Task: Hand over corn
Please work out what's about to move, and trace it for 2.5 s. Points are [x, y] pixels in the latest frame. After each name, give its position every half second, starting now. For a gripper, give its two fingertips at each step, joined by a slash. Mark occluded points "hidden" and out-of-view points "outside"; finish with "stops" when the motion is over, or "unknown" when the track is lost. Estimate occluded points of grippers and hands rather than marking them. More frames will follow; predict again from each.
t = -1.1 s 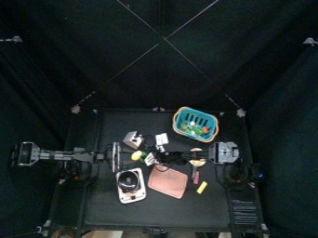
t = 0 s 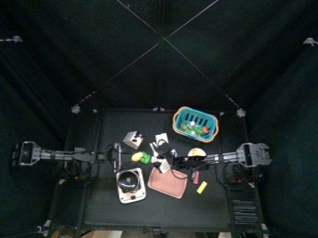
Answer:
yellow toy corn: [137, 157] [141, 160] [145, 165] [147, 165] stops
left gripper: [136, 161]/[136, 153] [140, 164]/[141, 157] [143, 168]/[145, 161] [145, 169]/[148, 161] stops
right gripper: [152, 156]/[151, 165] [150, 158]/[149, 168] [149, 159]/[148, 170] stops

